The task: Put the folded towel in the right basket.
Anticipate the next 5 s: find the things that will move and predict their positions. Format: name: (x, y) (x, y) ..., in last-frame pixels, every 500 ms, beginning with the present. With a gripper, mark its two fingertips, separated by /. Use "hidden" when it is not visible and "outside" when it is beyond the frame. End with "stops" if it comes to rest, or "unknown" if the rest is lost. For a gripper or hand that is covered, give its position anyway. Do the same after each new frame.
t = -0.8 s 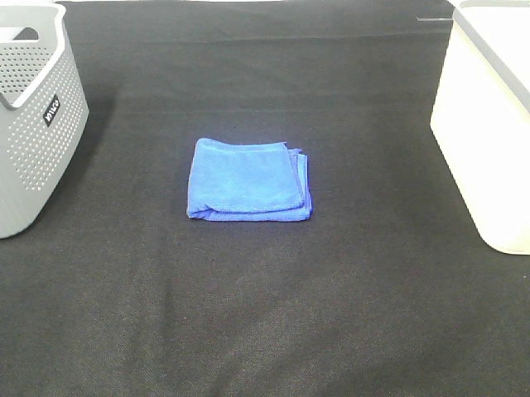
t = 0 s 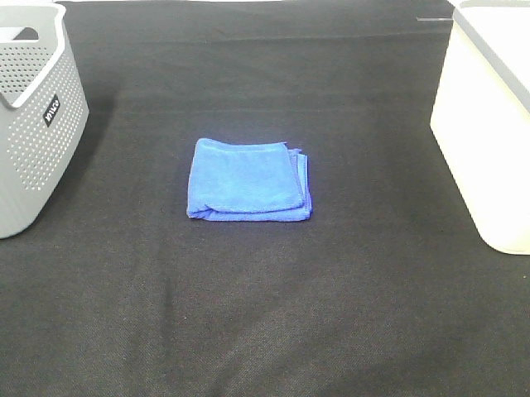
black robot gripper: outside outside outside outside outside outside outside outside (313, 48)/(377, 89) (286, 91)/(348, 126) (259, 135)/(319, 162)

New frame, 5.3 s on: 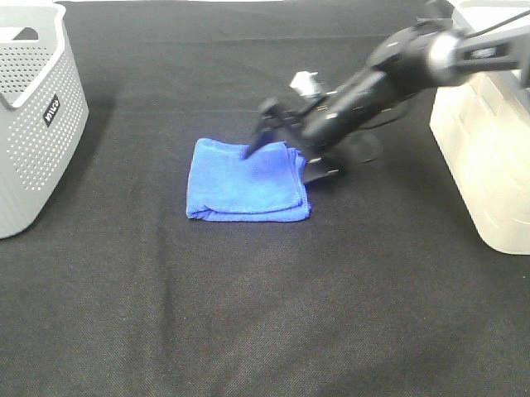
blue folded towel: (248, 180) (225, 183) (244, 185) hidden hidden hidden hidden hidden hidden hidden hidden
black robot gripper: (244, 158)/(304, 181) (221, 192)/(234, 191) (243, 183)/(251, 184) outside outside outside outside outside outside outside outside

